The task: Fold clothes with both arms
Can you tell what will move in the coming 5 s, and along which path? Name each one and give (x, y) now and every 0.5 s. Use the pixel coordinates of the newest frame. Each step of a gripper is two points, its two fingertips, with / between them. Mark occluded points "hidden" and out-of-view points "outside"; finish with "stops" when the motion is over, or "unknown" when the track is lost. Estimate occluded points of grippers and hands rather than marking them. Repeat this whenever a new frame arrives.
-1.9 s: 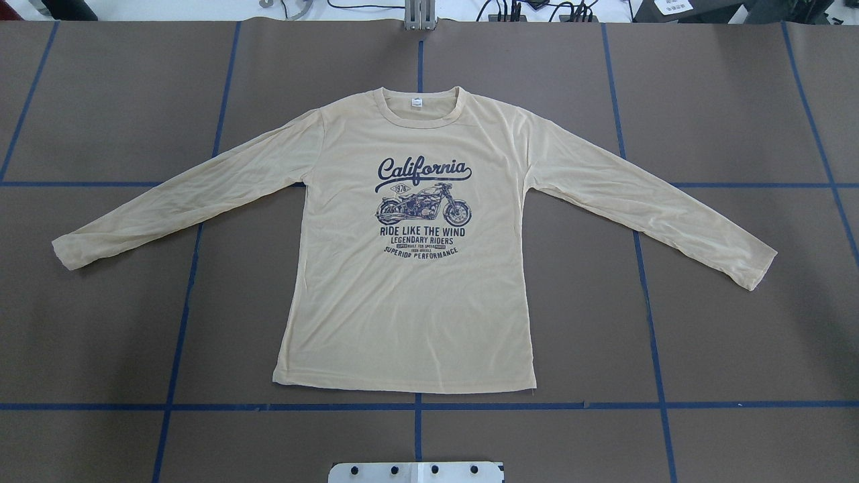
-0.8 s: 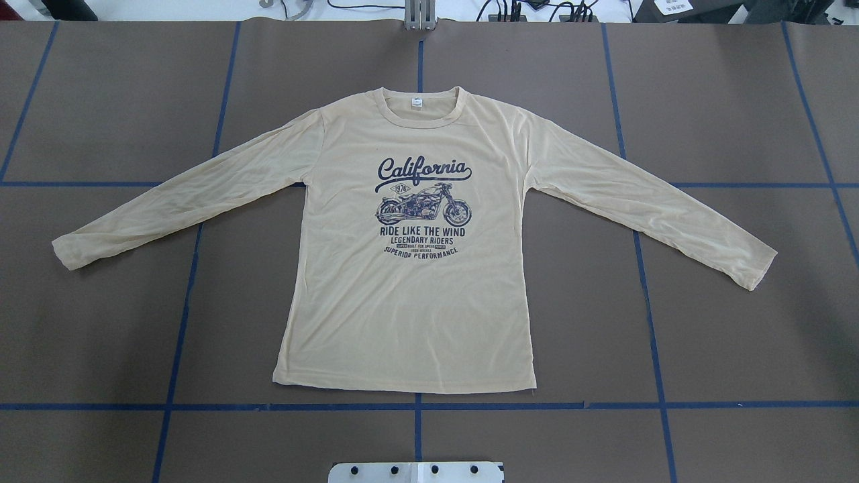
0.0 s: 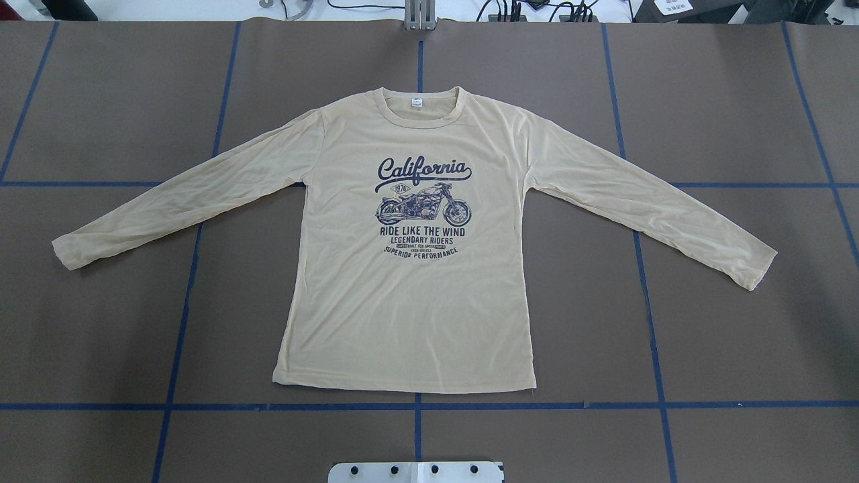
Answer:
cream long-sleeve printed shirt: (413, 232) (413, 232) (413, 232) (413, 232) (413, 232) (413, 232) (411, 232) (407, 232) (403, 232) (398, 232) (394, 232)
robot's right gripper: (856, 191)/outside (791, 207)/(835, 207) (769, 228)/(811, 231) (758, 241)/(799, 244) (755, 246)/(790, 248) (765, 247)/(768, 247) (765, 246)/(765, 246) (754, 238)/(754, 238) (667, 176)/(667, 176) (566, 153)/(566, 153) (502, 116)/(502, 117)

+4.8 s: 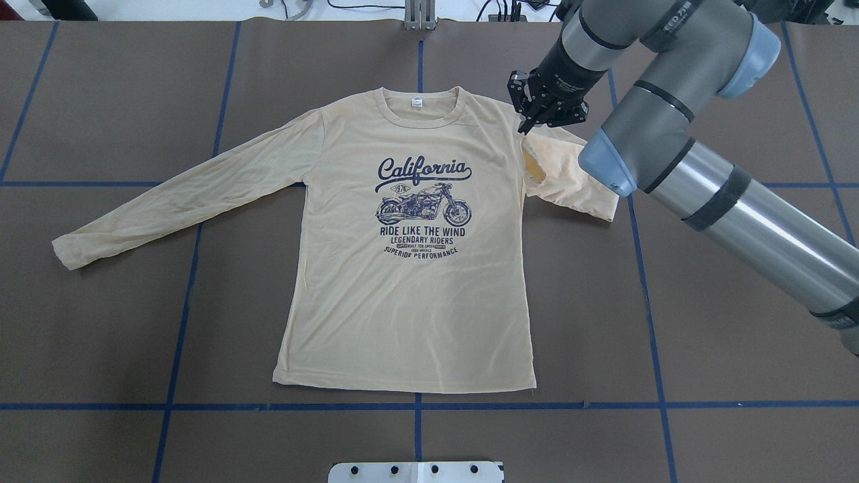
robot's left gripper: outside outside outside outside outside outside outside outside outside outside outside/(34, 209)
robot's right gripper: (522, 130)/(522, 130) (461, 98)/(462, 98) (393, 108)/(393, 108) (349, 118)/(350, 118) (328, 120)/(328, 120) (322, 129)/(323, 129) (320, 126)/(321, 127) (302, 118)/(328, 127) (308, 107)/(357, 129) (409, 129)/(455, 152) (462, 142)/(506, 166)

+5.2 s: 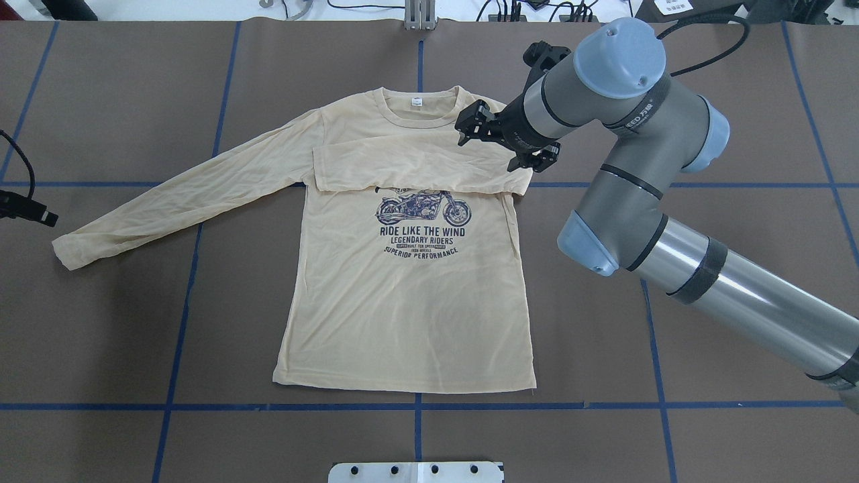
robot's left gripper: (16, 213)/(52, 222) (30, 233)/(60, 238) (38, 231)/(64, 235) (42, 233)/(66, 236) (49, 239)/(71, 243) (53, 240)/(70, 243) (60, 242)/(64, 243) (59, 242)/(62, 243) (47, 241)/(67, 245) stops
robot's right gripper: (463, 142)/(508, 166) (462, 142)/(507, 165) (458, 147)/(503, 169) (456, 150)/(501, 172) (483, 144)/(527, 167) (572, 124)/(616, 148) (628, 118)/(672, 141) stops

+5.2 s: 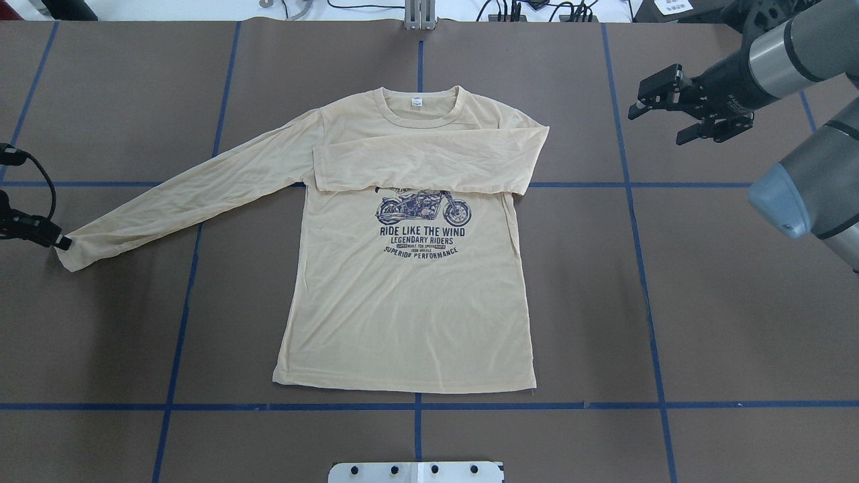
robot's left gripper: (50, 243)/(67, 246) (51, 244)/(66, 246) (59, 245)/(59, 245) (55, 243)/(59, 244) (37, 232)/(63, 237) (41, 231)/(65, 235) (41, 234)/(65, 237) (51, 241)/(74, 243) (60, 245)/(69, 246) (70, 242)/(71, 242) (149, 186)/(149, 186)
robot's right gripper: (631, 116)/(675, 139) (631, 115)/(675, 138) (633, 114)/(677, 138) (636, 111)/(680, 135) (638, 110)/(682, 135) (637, 111)/(682, 136) (637, 112)/(683, 137) (638, 113)/(683, 137) (638, 113)/(683, 137) (638, 112)/(683, 137) (650, 111)/(695, 136)

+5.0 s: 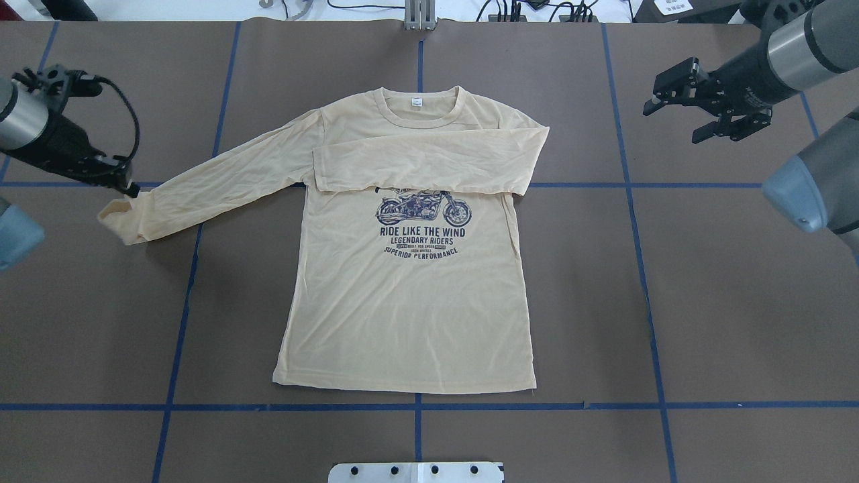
cream long-sleeve printed shirt: (388, 233) (398, 233) (404, 235) (409, 237) stops
robot's left gripper: (138, 192)/(138, 193) (246, 147)/(247, 147) (311, 138)/(312, 138) (378, 126)/(379, 126) (427, 116)/(428, 116) (465, 108)/(465, 108) (480, 110)/(480, 110) (484, 111)/(497, 108) (452, 122)/(498, 107) (357, 170)/(403, 156) (289, 196)/(335, 185)
robot's right gripper: (647, 111)/(692, 137) (680, 110)/(725, 133) (700, 107)/(745, 130) (722, 99)/(767, 120) (727, 95)/(772, 117) (728, 95)/(773, 116) (728, 94)/(773, 116) (727, 94)/(773, 115) (716, 102)/(760, 129) (677, 161)/(721, 193) (591, 242)/(634, 276)

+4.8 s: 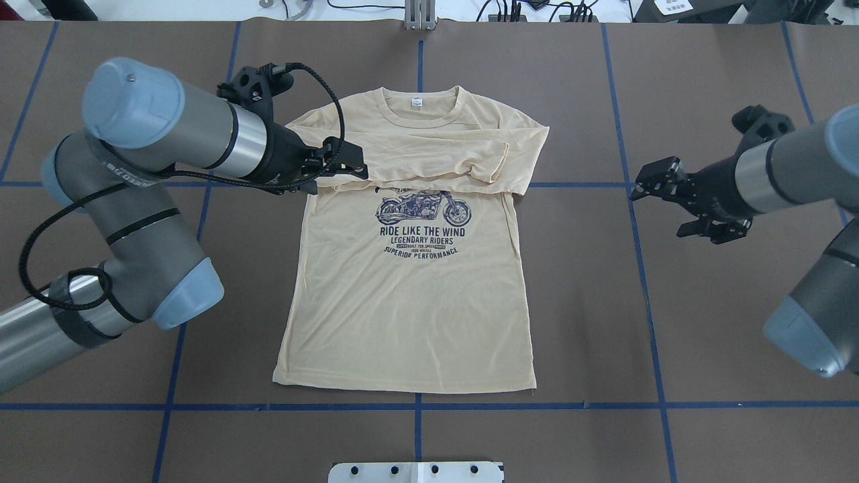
robot's left gripper: (310, 189)/(357, 176) (257, 208)/(303, 200) (241, 213)/(287, 207) (239, 215)/(285, 208) stops
robot's right gripper: (623, 208)/(666, 241) (550, 301)/(589, 338) (525, 338)/(559, 375) (519, 364)/(550, 398) (519, 370)/(549, 403) (519, 367)/(549, 398) (519, 367)/(549, 399) (519, 367)/(548, 398) (516, 367)/(542, 395) (525, 375)/(530, 381) (527, 372)/(527, 372)

